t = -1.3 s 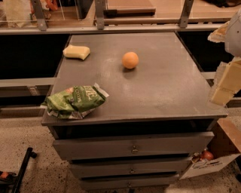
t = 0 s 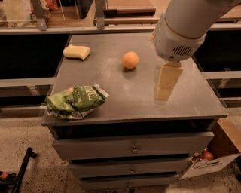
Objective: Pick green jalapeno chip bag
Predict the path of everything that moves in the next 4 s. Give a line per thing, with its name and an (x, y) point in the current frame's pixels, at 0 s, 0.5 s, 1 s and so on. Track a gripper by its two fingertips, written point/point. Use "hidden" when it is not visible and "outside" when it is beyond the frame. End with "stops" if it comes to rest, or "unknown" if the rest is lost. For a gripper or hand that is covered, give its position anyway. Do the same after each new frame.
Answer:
green jalapeno chip bag: (74, 102) (74, 102) (74, 102) (74, 102) (74, 102) (74, 102) (73, 103) (73, 103) (76, 92)
robot gripper with beige fingers: (160, 103)/(150, 40) (149, 104)/(136, 46) (145, 105)/(131, 47) (127, 108)/(112, 54) (111, 114)/(95, 64) (99, 117)/(84, 75) (90, 112)/(81, 89) (89, 106)/(83, 91) (93, 91)/(88, 78)

